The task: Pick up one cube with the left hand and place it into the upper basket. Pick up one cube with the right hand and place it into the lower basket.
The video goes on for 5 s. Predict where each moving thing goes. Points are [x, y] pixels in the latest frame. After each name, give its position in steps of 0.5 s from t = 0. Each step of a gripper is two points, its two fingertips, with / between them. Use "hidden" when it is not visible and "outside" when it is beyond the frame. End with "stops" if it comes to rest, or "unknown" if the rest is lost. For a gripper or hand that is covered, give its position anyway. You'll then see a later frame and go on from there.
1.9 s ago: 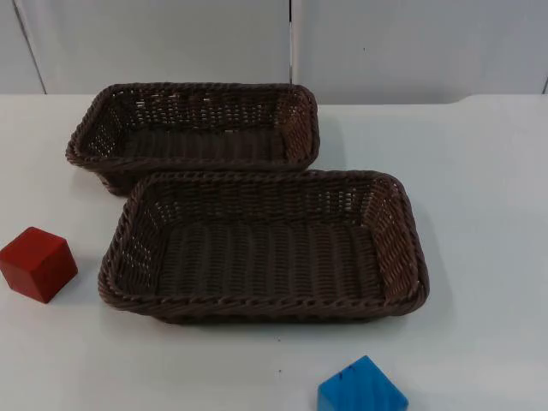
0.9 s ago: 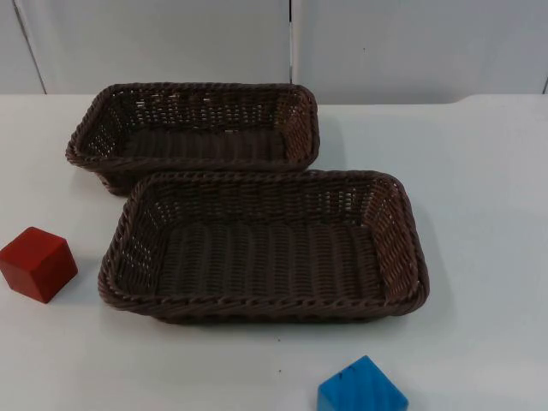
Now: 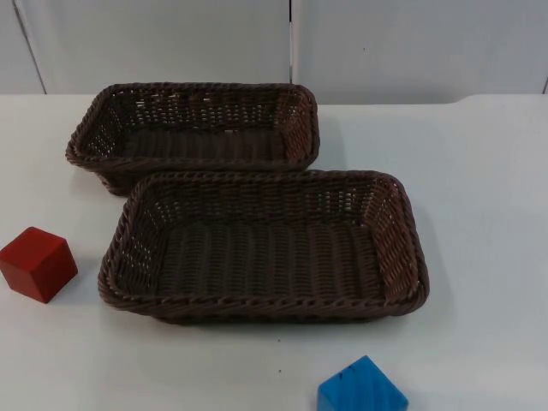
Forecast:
robot's left gripper: outside outside outside outside/[3, 131] outside/[54, 147] outside/[74, 181] [6, 221]/[94, 214] [1, 220]/[87, 196] outside/[77, 182] outside/[75, 182] outside/[75, 211]

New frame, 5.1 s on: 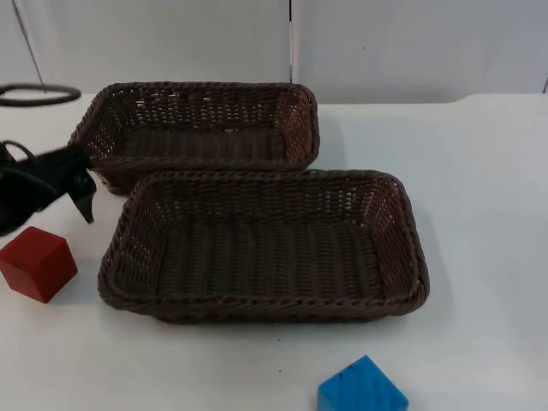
red cube: [38, 265] [38, 265] [50, 256] [33, 206] [60, 171] [88, 136] [121, 97] [185, 86] [211, 111] [213, 131] [215, 131]
robot's left gripper: outside/[77, 221] [21, 299]/[92, 249] [38, 282]/[80, 252] [15, 220]/[63, 201] [41, 191]/[90, 186] [69, 161]/[116, 155] [101, 107]/[145, 101] [178, 96]/[214, 90] [199, 123]/[232, 118] [200, 141]/[232, 136] [187, 121]/[246, 111]

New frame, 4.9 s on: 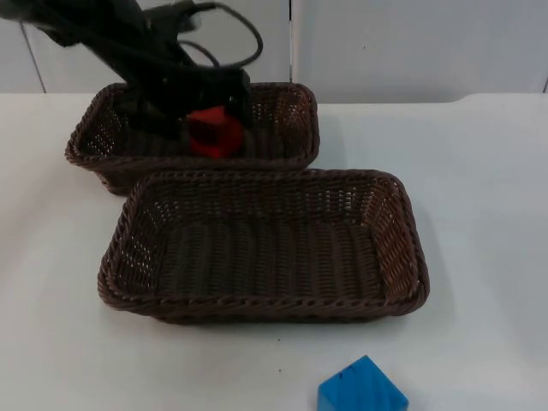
robot's left gripper: [188, 134]/[246, 125] [178, 60]/[242, 47] outside outside outside outside outside outside outside stops
robot's right gripper: outside outside outside outside outside outside outside outside outside outside outside/[512, 348]

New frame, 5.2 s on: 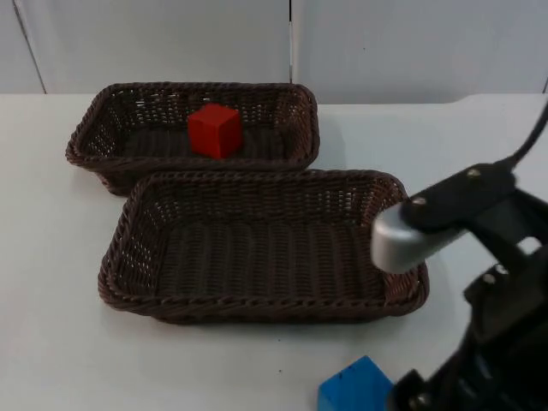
blue cube: [362, 400] [362, 400] hidden hidden [354, 389] [353, 265] [358, 239] [359, 217] [338, 208] [317, 200] [302, 203]
robot's right gripper: outside/[477, 372] outside/[429, 377] outside/[389, 367] outside/[379, 383] outside/[374, 380] [340, 284]/[387, 258] [348, 240]/[396, 216] [356, 231]/[401, 201] [392, 143]/[438, 124] [310, 164]/[352, 145] [278, 236]/[313, 215]

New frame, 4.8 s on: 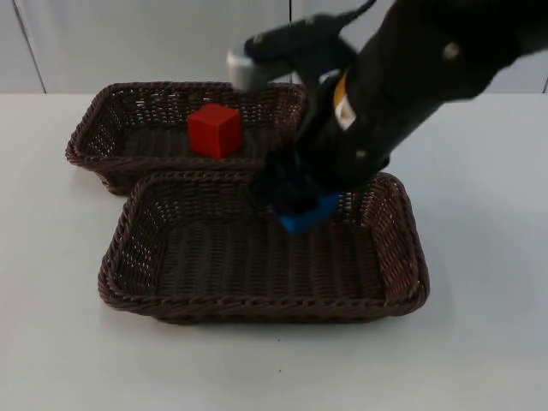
blue cube: [304, 195] [298, 215] [292, 235] [289, 247] stops
robot's right gripper: [281, 201]/[319, 181] [274, 249]/[308, 228] [268, 258]/[311, 231] [291, 219]/[339, 191] [335, 42]/[401, 21] outside outside outside outside outside outside

